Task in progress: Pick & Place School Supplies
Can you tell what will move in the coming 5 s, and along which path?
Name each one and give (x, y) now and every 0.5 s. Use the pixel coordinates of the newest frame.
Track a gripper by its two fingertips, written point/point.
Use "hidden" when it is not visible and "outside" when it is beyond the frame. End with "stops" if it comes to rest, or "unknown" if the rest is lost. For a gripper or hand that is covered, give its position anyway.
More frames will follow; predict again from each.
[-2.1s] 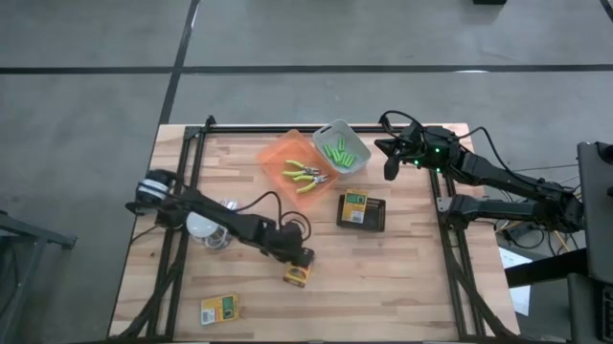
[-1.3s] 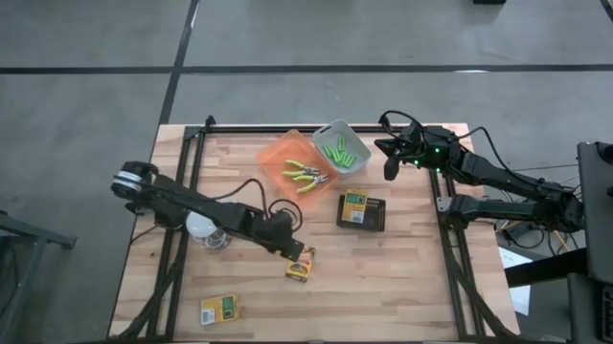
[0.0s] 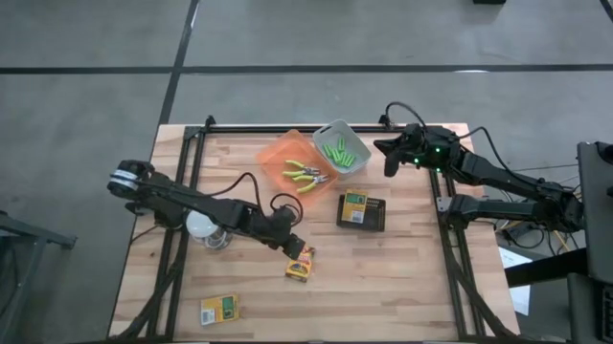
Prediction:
robot's left gripper: (298, 243)/(303, 247) (298, 244)/(303, 247) (290, 252)/(295, 254) (291, 255)/(295, 258) (288, 255)/(292, 258) (287, 254)/(291, 257) (287, 254)/(292, 257) (288, 255)/(292, 257) (294, 256)/(299, 258) stops
robot's right gripper: (374, 143)/(374, 143) (361, 190)/(361, 190) (350, 241)/(350, 241) (328, 263)/(328, 263) (313, 264)/(313, 264) (308, 263)/(308, 263) (311, 263)/(311, 263) (309, 260)/(309, 260) (309, 260)/(309, 260) (309, 255)/(309, 255) (304, 252)/(304, 252)

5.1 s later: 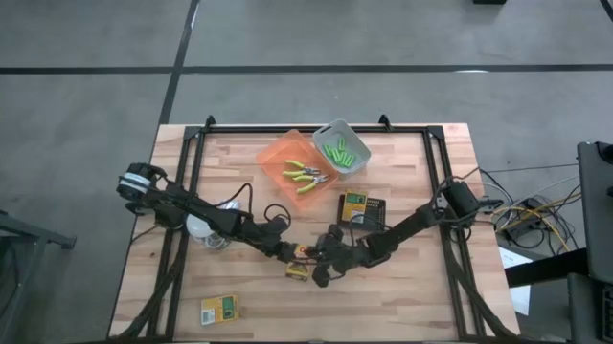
robot's right gripper: (305, 252)/(305, 252) (306, 253)/(306, 253) (303, 259)/(303, 259) (306, 260)/(306, 260) (307, 257)/(307, 257) (312, 257)/(312, 257) (317, 259)/(317, 259) stops

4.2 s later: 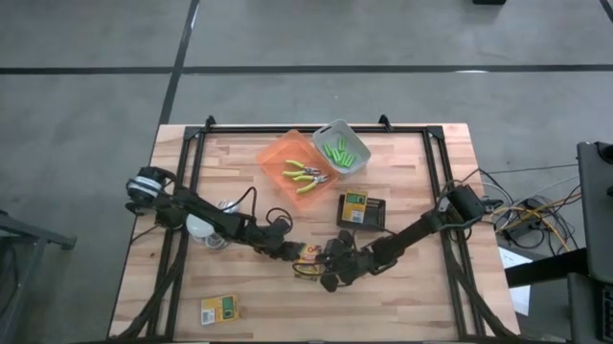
yellow crayon box: (307, 262) (308, 262) (309, 262) (310, 262) (311, 262) (313, 263) (314, 263) (315, 264) (315, 262) (321, 250) (332, 230)
robot's left gripper: (299, 257)/(304, 258) (301, 257)/(305, 259) (303, 257)/(307, 258) (303, 256)/(307, 258) (303, 257)/(307, 258) (304, 255)/(308, 256) (312, 260)/(316, 262) (312, 260)/(315, 261) (312, 260)/(314, 261) (319, 257)/(320, 258) (328, 236)/(329, 236)
robot's right gripper: (320, 259)/(320, 259) (320, 259)/(320, 259) (319, 258)/(319, 258) (321, 259)/(321, 259) (322, 262)/(322, 262) (325, 263)/(325, 263) (325, 262)/(325, 262) (325, 261)/(325, 261) (327, 243)/(327, 243) (352, 217)/(352, 217) (358, 215)/(358, 215)

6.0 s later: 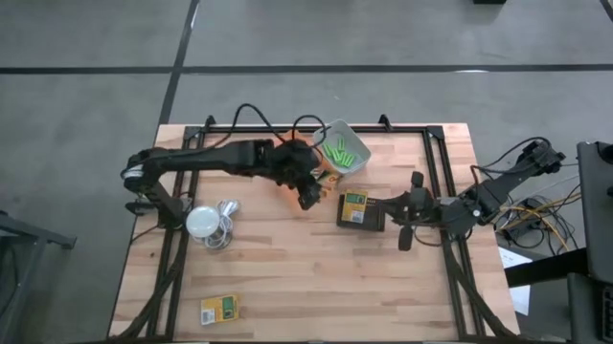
yellow crayon box: (326, 182) (327, 188) (326, 189) (323, 200) (332, 202) (340, 202) (341, 204) (339, 210) stops
robot's left gripper: (318, 180)/(319, 183) (318, 185)/(319, 187) (317, 187)/(318, 190) (317, 191)/(318, 194) (331, 192)/(330, 195) (331, 196)/(330, 199) (331, 198)/(331, 201) (328, 202)/(327, 205) stops
robot's right gripper: (375, 204)/(375, 204) (369, 209)/(369, 209) (357, 214)/(357, 214) (353, 211)/(358, 202) (352, 214)/(358, 200) (350, 212)/(355, 197) (343, 210)/(348, 196) (341, 212)/(345, 202) (341, 214)/(342, 210) (342, 207)/(345, 199) (339, 216)/(341, 206)

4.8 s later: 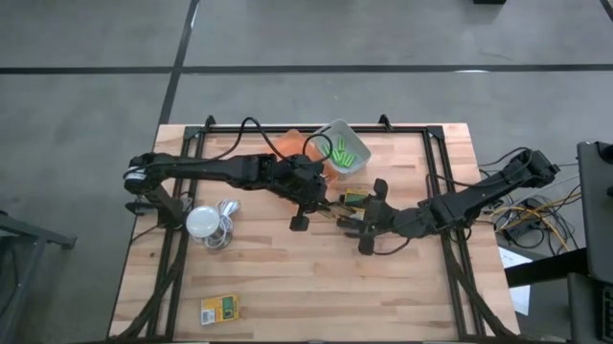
yellow crayon box: (341, 211) (341, 211) (340, 211) (340, 211) (339, 211) (335, 210) (332, 205) (331, 200) stops
robot's left gripper: (329, 203)/(328, 206) (330, 202)/(329, 205) (330, 201)/(329, 204) (330, 198)/(329, 205) (331, 193)/(328, 206) (326, 188)/(324, 204) (300, 178)/(299, 194) (283, 180)/(280, 192) (310, 190)/(308, 203) (323, 192)/(322, 205) (322, 190)/(321, 203)
robot's right gripper: (340, 214)/(343, 204) (339, 213)/(340, 208) (340, 211)/(340, 210) (340, 211)/(340, 210) (340, 211)/(340, 210) (340, 211)/(340, 210) (338, 204)/(338, 202) stops

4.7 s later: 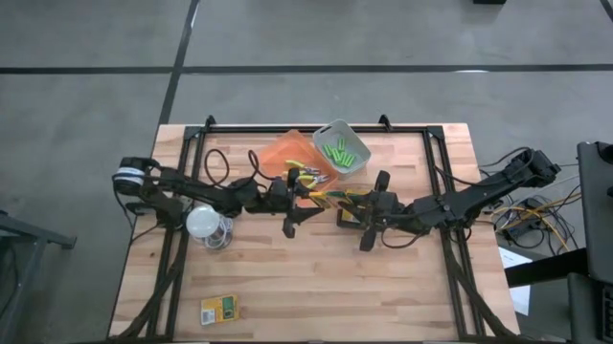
yellow crayon box: (331, 200) (331, 200) (331, 201) (331, 200) (331, 200) (334, 200) (338, 201) (341, 199) (343, 204) (341, 206) (331, 208)
yellow crayon box with barcode: (354, 206) (354, 206) (354, 206) (354, 206) (354, 206) (354, 206) (354, 206) (354, 206) (354, 206) (352, 208) (340, 212)
black plastic tray: (361, 213) (361, 213) (361, 213) (361, 213) (361, 213) (361, 213) (361, 213) (361, 213) (361, 213) (358, 214) (343, 220)
robot's left gripper: (323, 192)/(322, 205) (323, 189)/(322, 203) (322, 194)/(322, 199) (322, 198)/(322, 201) (322, 200)/(322, 202) (324, 201)/(324, 203) (323, 206)/(324, 208) (318, 191)/(318, 193) (327, 201)/(327, 202) (331, 202)/(331, 204) (311, 201)/(311, 203)
robot's right gripper: (339, 201)/(340, 199) (339, 201)/(340, 199) (339, 201)/(340, 199) (339, 201)/(340, 199) (339, 202)/(341, 194) (349, 198)/(352, 185) (362, 212)/(364, 198) stops

